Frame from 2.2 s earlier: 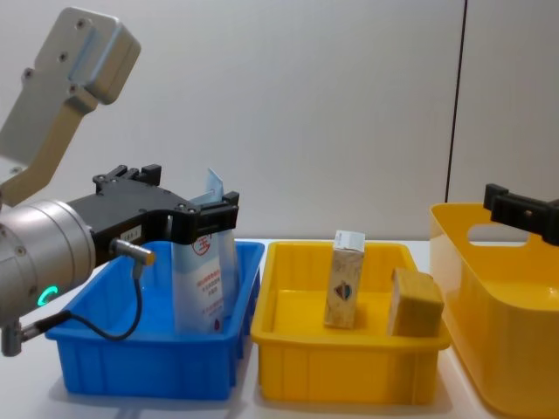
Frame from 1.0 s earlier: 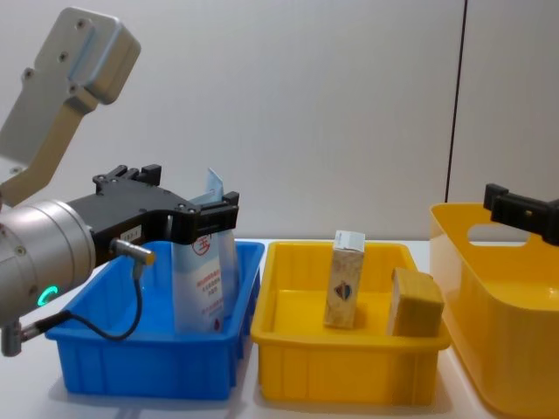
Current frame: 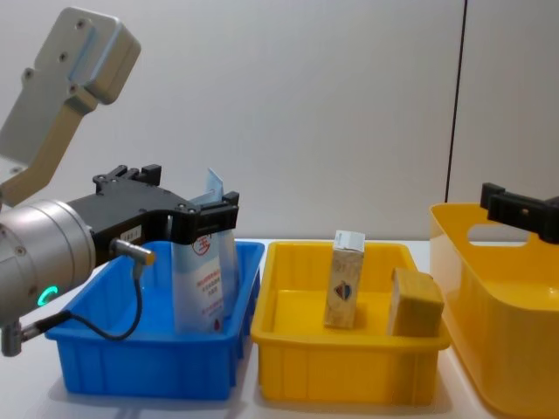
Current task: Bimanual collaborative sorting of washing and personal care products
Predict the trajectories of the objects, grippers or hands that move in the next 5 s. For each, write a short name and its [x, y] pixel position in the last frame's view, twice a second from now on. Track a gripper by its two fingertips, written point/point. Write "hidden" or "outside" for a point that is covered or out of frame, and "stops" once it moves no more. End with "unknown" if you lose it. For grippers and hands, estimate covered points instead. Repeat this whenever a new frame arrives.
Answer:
right gripper: [487, 195]/[557, 189] [451, 205]/[524, 196] [415, 215]/[490, 204] [396, 233]/[471, 223] [381, 252]/[455, 244] [366, 271]/[439, 264] [367, 279]/[441, 271] [368, 287]/[443, 278] [364, 294]/[440, 284] [360, 301]/[436, 290] [355, 307]/[432, 296]

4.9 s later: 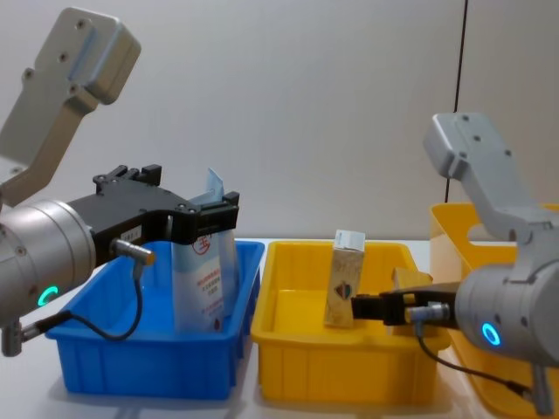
yellow and white soap box: [414, 318] [410, 318] [410, 318] [404, 318] [399, 318] [394, 313] [384, 270] [397, 170] [453, 119] [510, 162] [556, 202]
right gripper: [356, 306]/[433, 295] [352, 311]/[428, 299] [359, 306]/[428, 295] [368, 304]/[423, 295] [376, 302]/[418, 296] [380, 295]/[413, 290] [374, 248]/[408, 243] [393, 144]/[427, 141] [451, 91]/[479, 89] [511, 134]/[523, 132] [557, 173]/[557, 171]

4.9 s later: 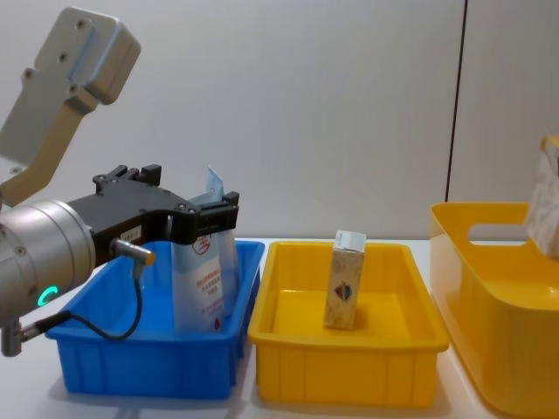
yellow and white soap box: [556, 196] [557, 223] [557, 236] hidden hidden hidden hidden hidden hidden hidden hidden
blue and white facial cleanser tube: [197, 275] [197, 275] [197, 275] [197, 275] [197, 275] [197, 275] [197, 275] [197, 275] [192, 273] [183, 273] [179, 273]
left gripper: [153, 173]/[231, 202] [153, 173]/[231, 202] [153, 173]/[231, 202] [152, 183]/[230, 211] [149, 195]/[225, 222] [142, 212]/[214, 237] [142, 217]/[208, 241] [149, 214]/[207, 236] [162, 217]/[198, 230] [175, 222]/[188, 227] [179, 223]/[185, 227]
right gripper: [557, 168]/[557, 166] [557, 196]/[557, 194] [557, 208]/[557, 205] outside outside outside outside outside outside outside outside

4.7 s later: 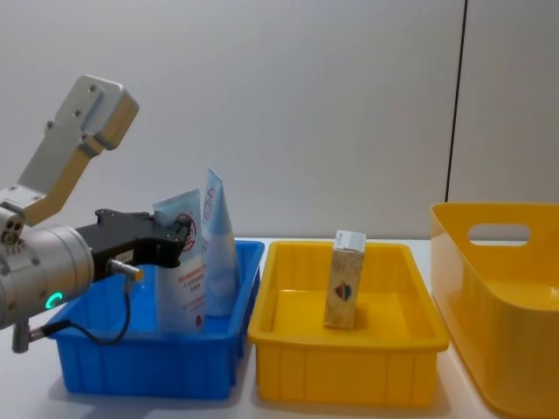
blue and white facial cleanser tube: [180, 273] [179, 273] [178, 273] [178, 273] [180, 273] [185, 273] [188, 252] [189, 203] [199, 163] [222, 141] [244, 120]
left gripper: [179, 223]/[185, 227] [179, 223]/[185, 227] [179, 223]/[184, 227] [179, 223]/[184, 227] [181, 223]/[186, 227] [188, 222]/[193, 226] [195, 200]/[201, 203] [198, 147]/[204, 150] [207, 106]/[213, 110] [227, 84]/[234, 87] [255, 56]/[261, 60]
right gripper: outside outside outside outside outside outside outside outside outside [506, 153]/[552, 135] [443, 116]/[514, 92]

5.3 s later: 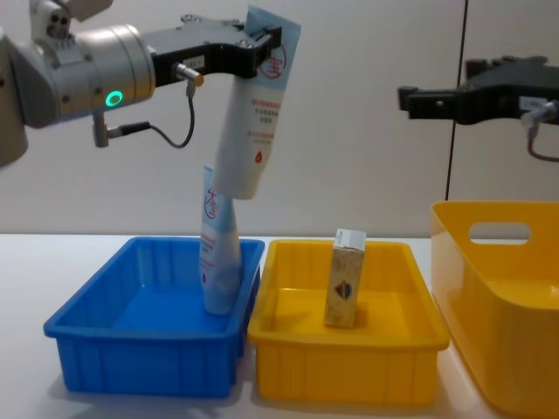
blue and white facial cleanser tube: [255, 103] [259, 82] [255, 77] [253, 77] [251, 78] [249, 81] [250, 84] [248, 87] [248, 89] stops
left gripper: [271, 34]/[277, 38] [278, 9]/[284, 11] [277, 2]/[283, 5] [276, 1]/[282, 3] [275, 1]/[281, 4] [274, 3]/[281, 6] [275, 6]/[281, 8] [274, 9]/[280, 12] stops
right gripper: [404, 98]/[471, 71] [347, 104]/[410, 68] [322, 122]/[383, 93] [289, 124]/[350, 109] [253, 125]/[310, 119] [223, 129]/[276, 122] [209, 133]/[260, 125] [201, 136]/[251, 127] [205, 135]/[241, 129] [214, 134]/[234, 130] [218, 134]/[231, 131]

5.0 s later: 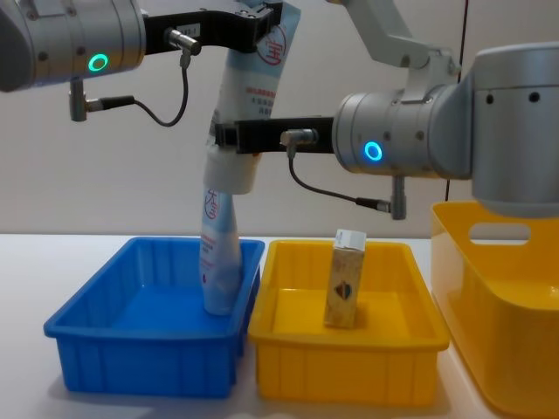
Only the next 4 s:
blue and white facial cleanser tube: [249, 93] [247, 93] [247, 92] [293, 76] [385, 63] [462, 80] [503, 106] [529, 125] [554, 145]
left gripper: [273, 10]/[279, 13] [265, 10]/[284, 15] [245, 4]/[300, 20] [236, 3]/[307, 24] stops
right gripper: [218, 134]/[231, 131] [218, 134]/[231, 131] [222, 133]/[234, 129] [270, 119]/[282, 115] [360, 105]/[373, 102] [439, 119]/[452, 115] [483, 142]/[497, 137] [510, 158]/[523, 153] [537, 173]/[550, 168]

